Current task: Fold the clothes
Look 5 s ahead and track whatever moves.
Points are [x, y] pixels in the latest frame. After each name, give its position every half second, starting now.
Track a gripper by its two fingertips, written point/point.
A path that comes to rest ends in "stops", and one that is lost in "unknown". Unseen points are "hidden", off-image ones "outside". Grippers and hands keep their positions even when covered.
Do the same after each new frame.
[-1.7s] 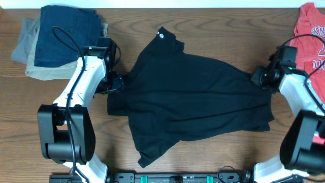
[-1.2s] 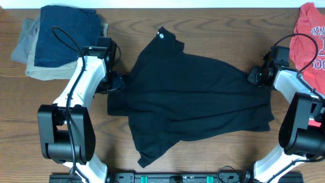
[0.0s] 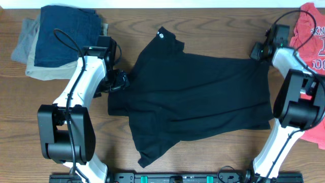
robot's right gripper: [257, 53]/[259, 54] [274, 40]/[275, 40] [275, 64]/[275, 64] [264, 103]/[265, 103] [265, 125]/[266, 126] [270, 130]/[270, 130] [275, 115]/[285, 128] [267, 118]/[272, 125] [267, 116]/[272, 124] [269, 121]/[269, 121] [272, 123]/[272, 123]

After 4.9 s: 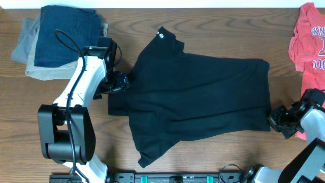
black t-shirt: [188, 95] [190, 97] [194, 99] [194, 98] [194, 97] [194, 97] [194, 97] [193, 98] [194, 94] [194, 91] [194, 88]
robot's left gripper: [101, 97]/[123, 91] [101, 98]/[123, 92] [101, 98]/[123, 92] [98, 110]/[122, 103] [122, 135]/[145, 130] [131, 144]/[150, 138] [136, 150]/[151, 145] [139, 153]/[139, 152] [136, 137]/[137, 136] [134, 100]/[135, 100] [143, 87]/[143, 87]
robot's right gripper: [271, 123]/[271, 123] [283, 132]/[283, 132] [294, 137]/[294, 137] [296, 131]/[296, 131] [297, 126]/[297, 126] [297, 124]/[297, 124] [298, 123]/[298, 123] [298, 122]/[298, 122] [294, 125]/[294, 125] [295, 120]/[295, 120] [294, 113]/[294, 113]

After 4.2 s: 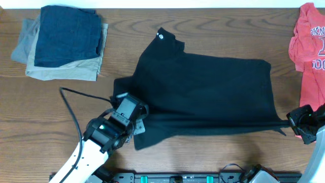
black t-shirt: [194, 93] [194, 90] [194, 87] stops
robot's left gripper: [133, 123]/[134, 123] [138, 91]/[138, 91] [142, 88]/[143, 88] [133, 86]/[134, 86] [120, 82]/[140, 79] [123, 52]/[145, 52] [159, 89]/[166, 91] [156, 96]/[159, 97] [136, 87]/[140, 87] [134, 48]/[151, 49] [140, 38]/[159, 41]
robot's right gripper: [293, 124]/[293, 124] [293, 119]/[293, 119] [296, 109]/[296, 109] [277, 98]/[277, 98] [269, 84]/[284, 103] [286, 59]/[305, 74] [262, 94]/[266, 97] [253, 98]/[255, 101] [257, 99]/[260, 102] [265, 64]/[285, 79] [242, 67]/[263, 78]

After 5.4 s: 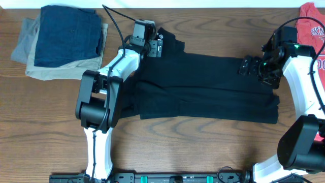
robot's left gripper: [139, 42]/[158, 45] [140, 46]/[158, 49] [148, 50]/[149, 50] [145, 48]/[145, 48] [143, 49]/[144, 49] [142, 51]/[144, 51] [141, 51]/[145, 52] [134, 49]/[154, 53] [128, 53]/[145, 56] [138, 55]/[144, 56] [141, 59]/[142, 59]
robot's right gripper: [238, 72]/[260, 83] [238, 74]/[260, 84] [239, 72]/[260, 81] [245, 61]/[267, 69] [254, 50]/[276, 58] [252, 56]/[270, 62] [252, 61]/[265, 65] [251, 62]/[264, 66] [251, 64]/[262, 67] [253, 65]/[260, 67] [256, 68]/[256, 68]

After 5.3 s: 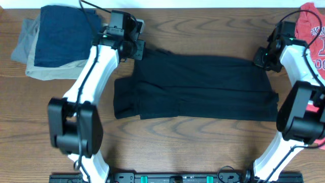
black t-shirt: [193, 87] [194, 97] [192, 100] [189, 101] [189, 101] [189, 101] [189, 101] [175, 99] [162, 98] stops
robot's left gripper: [139, 50]/[139, 50] [133, 76]/[134, 76] [132, 97]/[132, 97] [122, 107]/[132, 108] [132, 96]/[136, 97] [146, 99]/[146, 99] [138, 102]/[138, 102] [121, 103]/[121, 103] [106, 104]/[108, 103] [92, 105]/[114, 96] [92, 105]/[114, 96]
robot's right gripper: [260, 64]/[260, 64] [267, 77]/[267, 77] [270, 91]/[270, 91] [261, 94]/[286, 106] [258, 90]/[270, 95] [250, 94]/[253, 95] [245, 104]/[249, 105] [229, 95]/[236, 98] [232, 66]/[255, 74] [241, 79]/[262, 88] [227, 87]/[243, 93]

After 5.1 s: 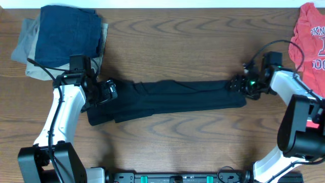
black t-shirt: [161, 98] [160, 99] [175, 96] [162, 97] stops
robot's left gripper: [92, 105]/[114, 95] [92, 105]/[114, 96] [92, 105]/[114, 96] [92, 105]/[114, 96] [92, 105]/[114, 96] [92, 107]/[114, 97] [92, 108]/[114, 99] [90, 109]/[113, 100] [91, 111]/[109, 99] [108, 109]/[122, 98] [119, 106]/[130, 100]
robot's right gripper: [225, 89]/[236, 93] [235, 93]/[236, 93] [241, 79]/[242, 79] [199, 83]/[200, 83] [181, 90]/[197, 89] [194, 83]/[202, 83] [175, 94]/[181, 93] [178, 76]/[200, 75] [210, 63]/[234, 66] stops

